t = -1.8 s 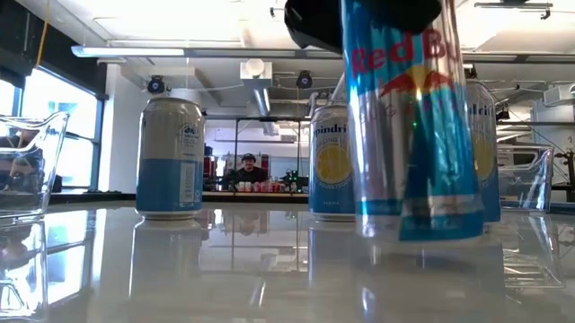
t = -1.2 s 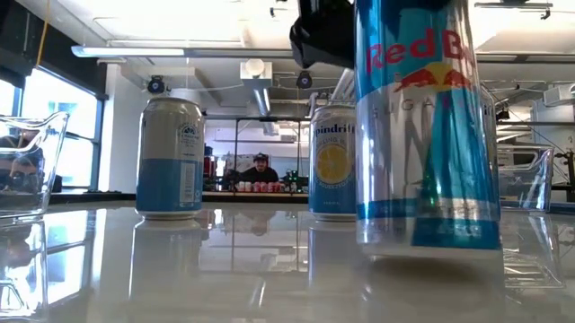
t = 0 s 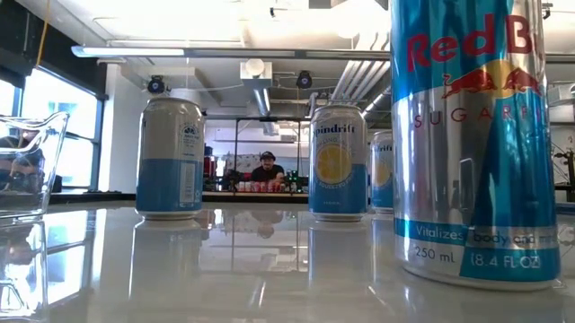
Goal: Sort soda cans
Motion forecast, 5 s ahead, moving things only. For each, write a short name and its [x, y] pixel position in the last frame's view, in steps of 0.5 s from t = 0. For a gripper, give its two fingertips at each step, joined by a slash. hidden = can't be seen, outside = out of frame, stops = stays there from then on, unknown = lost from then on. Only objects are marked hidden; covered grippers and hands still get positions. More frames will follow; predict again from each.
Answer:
robot's right gripper: outside outside/[380, 10] outside/[377, 61] outside outside outside outside outside outside outside outside

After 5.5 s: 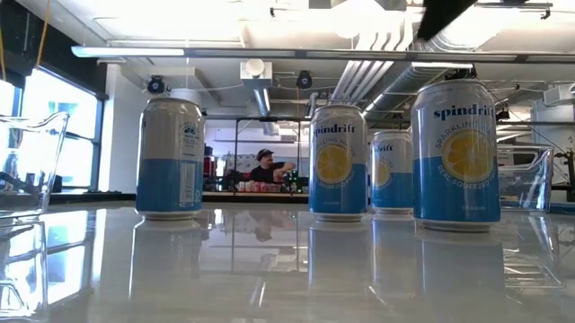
Spindrift lemon can: [456, 156] [456, 156] [456, 156] [461, 157] [467, 157] [485, 156] [530, 156] [529, 151] [504, 139] [478, 126] [515, 152]
robot's right gripper: [423, 14]/[418, 41] [411, 66]/[403, 86] [434, 102]/[419, 113] [446, 104]/[427, 114] [446, 118]/[429, 125] [462, 121]/[442, 125] [517, 145]/[475, 149] [557, 140]/[503, 143] [459, 47]/[447, 60] [460, 107]/[471, 101] [518, 146]/[525, 138]

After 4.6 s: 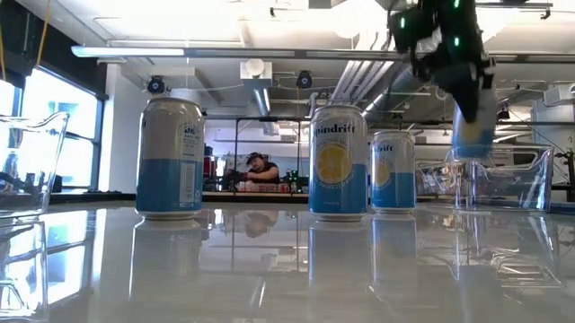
Spindrift lemon can: [473, 124] [519, 155] [528, 165] [526, 169] [521, 174] [516, 174] stops
Spindrift lemon can: [393, 172] [393, 172] [393, 172] [393, 172] [393, 172] [393, 172] [393, 172] [393, 172] [393, 172] [398, 144] [435, 109]
clear plastic bin: [490, 178] [491, 175] [489, 173] [482, 177] stops
robot's right gripper: [470, 117]/[481, 110] [529, 150]/[534, 142] [532, 155]/[536, 145] [537, 153]/[540, 142] [520, 158]/[525, 150] [530, 147]/[537, 139] [446, 93]/[464, 97] [353, 58]/[367, 79] [371, 139]/[390, 139] [374, 145]/[387, 145] [440, 84]/[452, 82]

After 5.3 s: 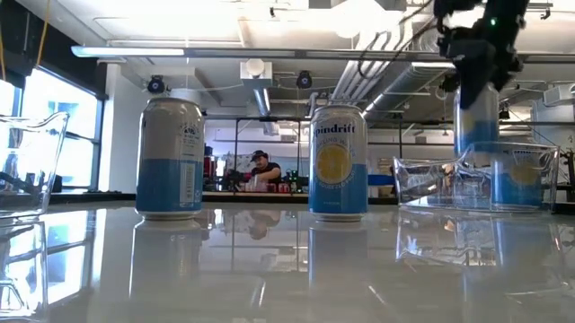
Spindrift lemon can: [476, 123] [480, 140] [483, 158] [486, 171] stops
Spindrift lemon can: [338, 163] [338, 163] [338, 163] [338, 163] [338, 163] [338, 163] [337, 156] [344, 118] [397, 95] [425, 123] [453, 150]
robot's right gripper: [462, 105]/[476, 106] [474, 146]/[487, 146] [461, 138]/[481, 141] [373, 17]/[386, 52] [323, 63]/[333, 90] [311, 113]/[325, 127] [310, 118]/[320, 129] [307, 71]/[320, 84] [388, 63]/[405, 65] [438, 122]/[458, 120] [451, 152]/[474, 148]

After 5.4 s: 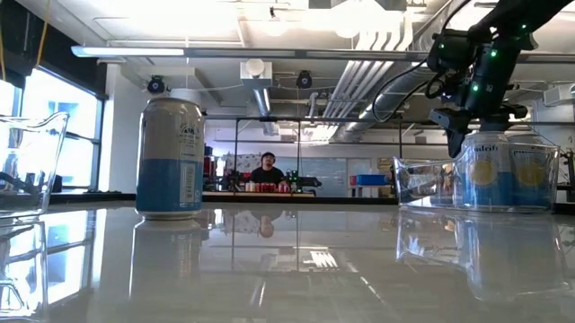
Spindrift lemon can: [170, 159] [170, 159] [170, 159] [170, 159] [170, 159] [170, 159] [170, 159] [170, 159] [170, 159] [195, 140] [244, 121]
robot's left gripper: outside outside outside outside [83, 37]/[77, 11] [82, 40]/[76, 13] [81, 41]/[75, 15] [81, 41]/[75, 15] [82, 40]/[76, 13] [82, 39]/[76, 11] [78, 43]/[71, 14]
robot's right gripper: [452, 153]/[477, 149] [452, 155]/[477, 153] [451, 146]/[479, 144] [396, 51]/[411, 69] outside/[315, 8] outside [129, 19]/[162, 47] [150, 80]/[183, 101] [152, 102]/[185, 121] [144, 113]/[173, 126] [224, 70]/[246, 77]

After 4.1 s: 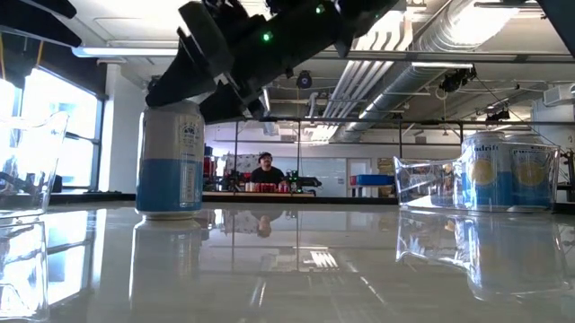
Spindrift lemon can: [170, 159] [202, 135] [267, 120] [380, 118] [445, 137] [454, 160] [456, 168] [458, 173] stops
robot's left gripper: [82, 40]/[76, 13] [82, 39]/[75, 11] [77, 42]/[69, 12] [75, 48]/[66, 20] [83, 45]/[76, 19] [86, 49]/[82, 24] [85, 50]/[81, 25] [85, 50]/[81, 25] [91, 50]/[89, 27] [104, 59]/[108, 45] [102, 61]/[106, 44]
robot's right gripper: [151, 101]/[183, 119] [147, 110]/[175, 122] [248, 58]/[268, 64] [379, 69]/[400, 75] [424, 111]/[449, 113] [433, 140]/[458, 141] [434, 143]/[460, 145] [436, 145]/[465, 145] [383, 88]/[406, 100] [361, 169]/[378, 160] [395, 177]/[410, 164]

